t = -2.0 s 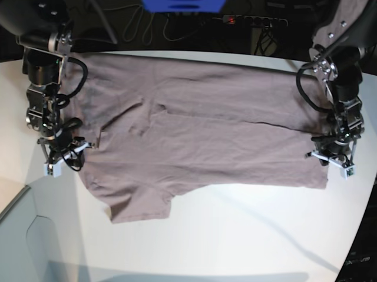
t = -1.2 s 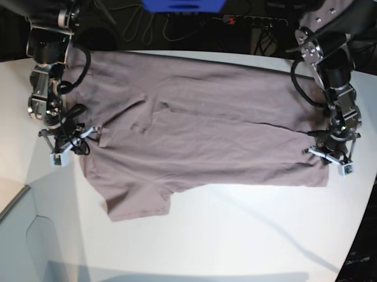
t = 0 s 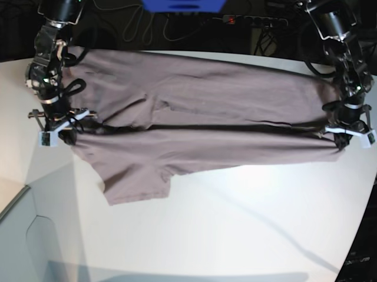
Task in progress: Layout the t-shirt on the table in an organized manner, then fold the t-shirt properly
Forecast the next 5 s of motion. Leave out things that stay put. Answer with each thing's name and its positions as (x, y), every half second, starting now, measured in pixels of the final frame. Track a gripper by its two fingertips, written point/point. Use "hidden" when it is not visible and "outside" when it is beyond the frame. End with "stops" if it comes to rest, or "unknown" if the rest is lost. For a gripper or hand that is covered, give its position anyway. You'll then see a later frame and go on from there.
mauve t-shirt: (190, 115) (185, 111) stops
robot's left gripper: (341, 147)/(340, 147) (333, 128)/(333, 128) (331, 120)/(330, 120) (333, 119)/(327, 122) (338, 119)/(327, 125) (344, 125)/(326, 133) (344, 126)/(326, 135) (339, 123)/(321, 132) (338, 119)/(321, 128) (337, 111)/(320, 119) (338, 112)/(320, 120)
robot's right gripper: (73, 144)/(71, 144) (64, 134)/(62, 134) (67, 128)/(66, 128) (68, 127)/(67, 127) (70, 127)/(61, 126) (61, 126)/(49, 123) (64, 126)/(48, 123) (52, 128)/(36, 123) (54, 113)/(38, 109) (57, 103)/(40, 99) (57, 102)/(40, 98)

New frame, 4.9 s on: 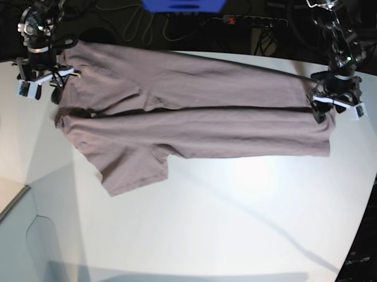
robot's left gripper: (338, 111)/(320, 120) (338, 112)/(320, 120) (338, 112)/(320, 120) (345, 128)/(327, 137) (349, 145)/(334, 155) (337, 149)/(322, 160) (332, 150)/(316, 160) (328, 152)/(316, 159) (321, 153)/(321, 154) stops
robot's right gripper: (57, 102)/(40, 98) (56, 102)/(40, 98) (56, 103)/(40, 99) (56, 111)/(39, 107) (55, 126)/(38, 121) (57, 127)/(41, 122) (57, 126)/(41, 121) (66, 133)/(48, 131) (79, 160)/(61, 161) (81, 163)/(63, 165) (94, 156)/(77, 158)

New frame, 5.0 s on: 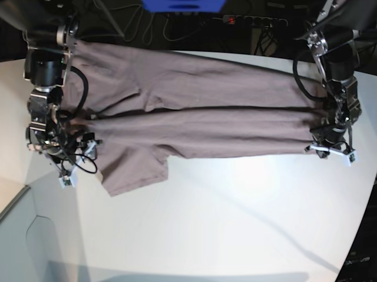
mauve t-shirt: (184, 110) (184, 110) (184, 111) (184, 111) (184, 111) (185, 111) (187, 112) (192, 116) (196, 119) stops
robot's left gripper: (322, 153)/(322, 153) (322, 153)/(322, 153) (322, 153)/(322, 153) (322, 153)/(322, 153) (322, 153)/(322, 153) (322, 153)/(322, 153) (325, 152)/(324, 153) (335, 165)/(334, 166) (339, 177)/(338, 177) (341, 180)/(340, 181) (341, 180)/(341, 180)
robot's right gripper: (94, 156)/(77, 158) (103, 154)/(86, 157) (95, 156)/(94, 156) (95, 154)/(94, 154) (95, 153)/(94, 153) (95, 153)/(94, 153) (98, 159)/(97, 159) (94, 178)/(93, 178) (86, 180)/(85, 180) (87, 180)/(86, 181) (89, 177)/(88, 177)

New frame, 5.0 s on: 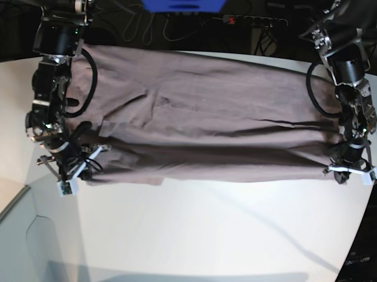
mauve t-shirt: (199, 119) (199, 117) (200, 115) (200, 115) (200, 115) (200, 114) (200, 114) (201, 113) (202, 110) (203, 108) (205, 104)
robot's left gripper: (341, 180)/(341, 180) (340, 176)/(340, 176) (340, 173)/(339, 173) (340, 172)/(339, 173) (340, 172)/(339, 172) (340, 170)/(339, 170) (340, 169)/(339, 169) (343, 170)/(342, 171) (344, 167)/(344, 168) (349, 160)/(349, 161) (350, 155)/(350, 156)
robot's right gripper: (89, 177)/(88, 177) (90, 169)/(88, 169) (96, 164)/(95, 164) (95, 163)/(94, 163) (95, 161)/(94, 161) (96, 159)/(95, 159) (95, 158)/(94, 158) (93, 158)/(92, 158) (93, 152)/(92, 152) (93, 144)/(92, 144) (95, 134)/(94, 135)

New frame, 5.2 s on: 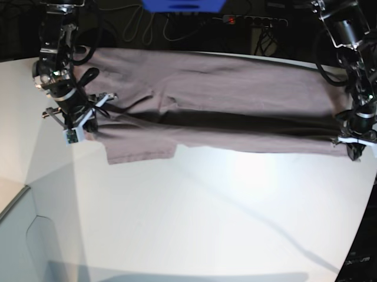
robot's left gripper: (353, 157)/(352, 158) (351, 154)/(350, 155) (346, 142)/(345, 143) (343, 135)/(342, 136) (345, 144)/(344, 144) (349, 151)/(348, 151) (348, 149)/(348, 149) (348, 148)/(348, 148) (347, 139)/(346, 139) (342, 131)/(341, 132) (341, 130)/(341, 131)
robot's right gripper: (95, 130)/(94, 131) (94, 131)/(93, 131) (94, 130)/(93, 131) (94, 132)/(93, 132) (94, 123)/(93, 123) (94, 121)/(93, 121) (99, 106)/(98, 106) (103, 108)/(102, 108) (100, 106)/(99, 107) (99, 105)/(95, 106) (88, 120)/(71, 122)

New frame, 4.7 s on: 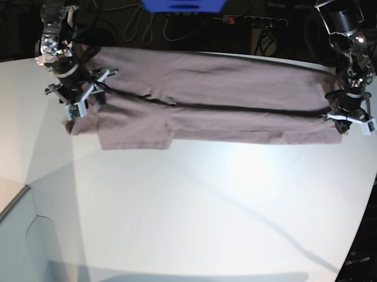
robot's left gripper: (342, 130)/(341, 131) (341, 130)/(341, 131) (341, 126)/(340, 127) (343, 123)/(338, 125) (343, 124)/(338, 126) (345, 125)/(339, 128) (345, 126)/(339, 129) (348, 119)/(333, 127) (347, 118)/(331, 126) (345, 114)/(330, 122) (340, 114)/(324, 121)
robot's right gripper: (103, 103)/(88, 107) (91, 137)/(74, 140) (109, 154)/(94, 154) (108, 149)/(100, 149) (102, 150)/(101, 150) (93, 133)/(92, 133) (92, 108)/(91, 108) (97, 102)/(96, 102) (99, 98)/(98, 98) (103, 90)/(99, 91) (101, 102)/(90, 103)

